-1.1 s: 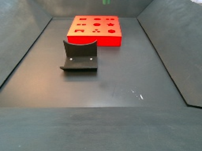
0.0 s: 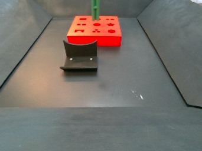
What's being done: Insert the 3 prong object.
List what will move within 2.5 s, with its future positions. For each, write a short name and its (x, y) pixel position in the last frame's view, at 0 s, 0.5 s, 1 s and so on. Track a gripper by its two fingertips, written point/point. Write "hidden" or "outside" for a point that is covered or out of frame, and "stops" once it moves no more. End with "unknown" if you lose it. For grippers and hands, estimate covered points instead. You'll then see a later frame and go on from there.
green three-prong peg: (95, 8) (93, 11) (94, 12) (94, 14) (98, 14) (95, 16)
robot gripper: outside outside outside outside (92, 3)/(104, 3) (89, 11)/(101, 12)

